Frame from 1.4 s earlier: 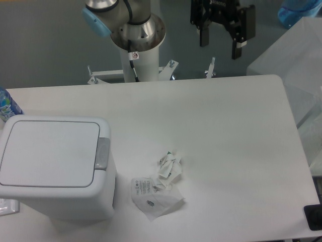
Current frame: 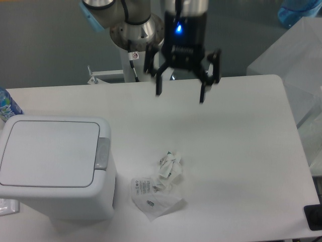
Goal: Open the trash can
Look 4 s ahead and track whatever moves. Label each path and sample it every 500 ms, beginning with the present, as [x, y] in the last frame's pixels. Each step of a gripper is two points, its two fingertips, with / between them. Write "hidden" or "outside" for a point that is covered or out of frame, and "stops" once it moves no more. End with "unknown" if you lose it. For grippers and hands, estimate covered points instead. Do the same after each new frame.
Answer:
white trash can lid: [49, 154] [49, 154] [49, 154] [49, 154] [49, 154] [49, 154] [42, 151] [26, 146] [9, 141]
gripper: [200, 99]/[161, 93] [183, 139]/[140, 136] [172, 155]/[131, 154] [159, 160]/[119, 158] [151, 161]/[112, 158] [146, 163]/[108, 159] [147, 163]/[108, 160] [150, 163]/[108, 159] [195, 145]/[153, 140]

